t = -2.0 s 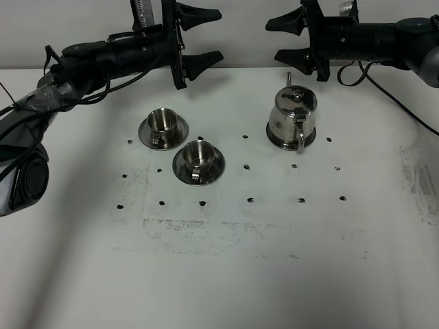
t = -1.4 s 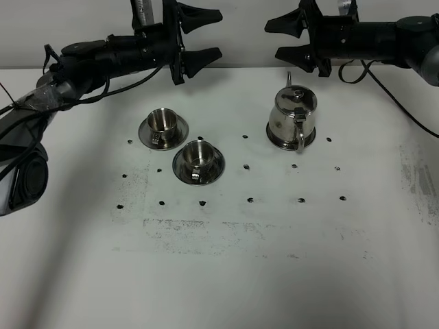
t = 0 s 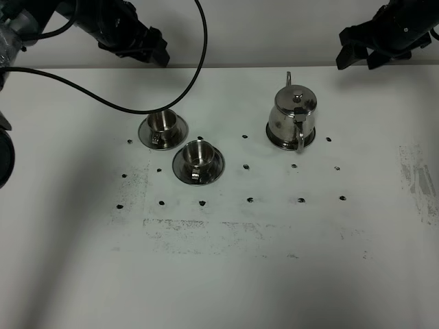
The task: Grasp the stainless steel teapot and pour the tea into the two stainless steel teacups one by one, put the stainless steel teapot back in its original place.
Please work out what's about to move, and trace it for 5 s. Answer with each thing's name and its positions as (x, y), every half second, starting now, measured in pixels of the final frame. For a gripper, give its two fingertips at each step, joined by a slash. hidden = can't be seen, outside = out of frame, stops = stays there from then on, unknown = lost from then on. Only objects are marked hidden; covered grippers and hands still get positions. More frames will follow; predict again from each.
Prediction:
left gripper: (165, 66)/(168, 57) (126, 61)/(130, 50) (102, 64)/(105, 50) outside outside outside outside outside outside outside outside
right gripper: (370, 68)/(342, 42) (400, 70)/(376, 44) (400, 80)/(395, 47) (383, 97)/(377, 63) (365, 114)/(358, 80) (339, 134)/(330, 98) (309, 157)/(297, 122) (287, 180)/(272, 147) (285, 178)/(271, 146) (283, 177)/(270, 145) (295, 164)/(286, 134)

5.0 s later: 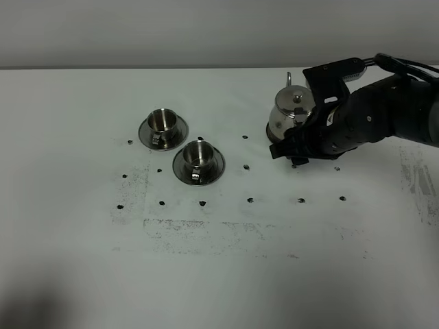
stainless steel teapot: (293, 115) (293, 115) (294, 115) (295, 115) (295, 115) (295, 115) (295, 115) (295, 115) (295, 115) (296, 108) (297, 101)
right gripper: (295, 164)/(286, 134) (288, 155)/(281, 127) (307, 150)/(300, 124) (314, 147)/(305, 121) (318, 132)/(304, 107) (315, 131)/(300, 106) (313, 138)/(300, 114) (314, 133)/(302, 112) (311, 132)/(307, 123) (313, 125)/(308, 116) (314, 117)/(310, 109)

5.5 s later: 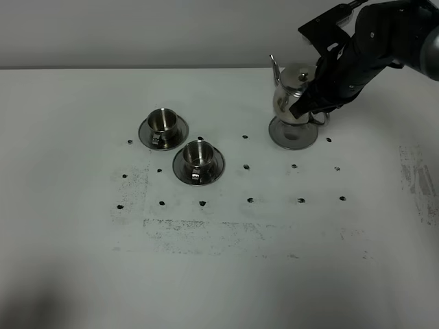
stainless steel teapot: (298, 93) (268, 92) (233, 90) (213, 86) (207, 88) (207, 94) (209, 96) (209, 89) (212, 85) (211, 88) (211, 91)
right gripper: (316, 110)/(312, 101) (292, 106)/(290, 98) (259, 99)/(259, 93) (240, 94)/(241, 87) (233, 92)/(234, 85) (232, 94)/(233, 87) (233, 92)/(233, 85) (231, 83)/(231, 76) (232, 78)/(232, 71) (229, 80)/(229, 73) (228, 82)/(228, 75)

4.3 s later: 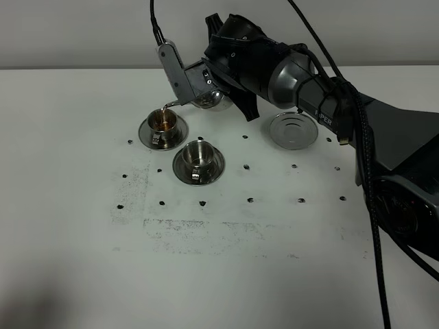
stainless steel teapot: (211, 84) (211, 92) (211, 89) (209, 87) (207, 85) (208, 83) (209, 82) (209, 82) (207, 82) (202, 80) (196, 78)
right gripper: (230, 77)/(230, 70) (228, 83)/(228, 76) (228, 80)/(228, 73) (225, 78)/(225, 71) (222, 75)/(222, 69) (222, 74)/(222, 67) (222, 72)/(222, 65) (222, 72)/(222, 65) (222, 73)/(222, 66) (221, 76)/(221, 70) (221, 81)/(221, 74)

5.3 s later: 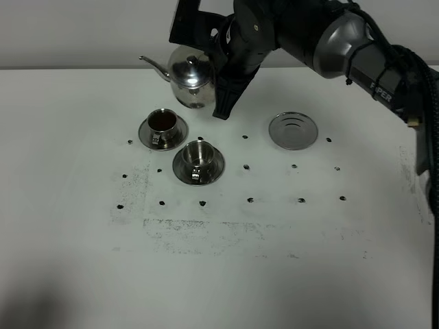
stainless steel teapot: (192, 76) (163, 143) (161, 163) (153, 166) (154, 163) (159, 160) (154, 145) (165, 116) (224, 104) (252, 118) (254, 127)
right gripper: (221, 84)/(221, 77) (185, 158)/(182, 152) (171, 179)/(164, 176) (158, 182)/(151, 180) (158, 178)/(151, 176) (161, 173)/(154, 171) (158, 161)/(152, 158) (180, 132)/(174, 127) (251, 116)/(248, 110) (282, 120)/(281, 113) (283, 120)/(282, 113)

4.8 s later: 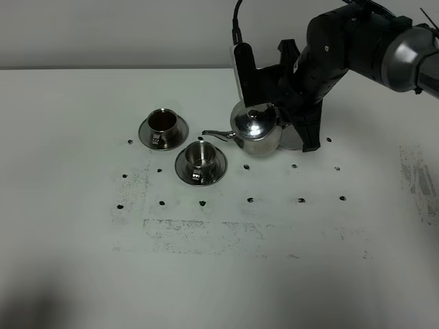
stainless steel teapot: (254, 127) (253, 126) (252, 125) (252, 123) (254, 117) (249, 114) (246, 112) (246, 109) stops
right gripper: (285, 123)/(285, 116) (280, 117)/(279, 110) (275, 112)/(274, 105) (273, 108)/(272, 101) (272, 101)/(271, 95) (265, 99)/(264, 92) (260, 96)/(258, 89) (258, 93)/(256, 86) (255, 92)/(253, 85) stops

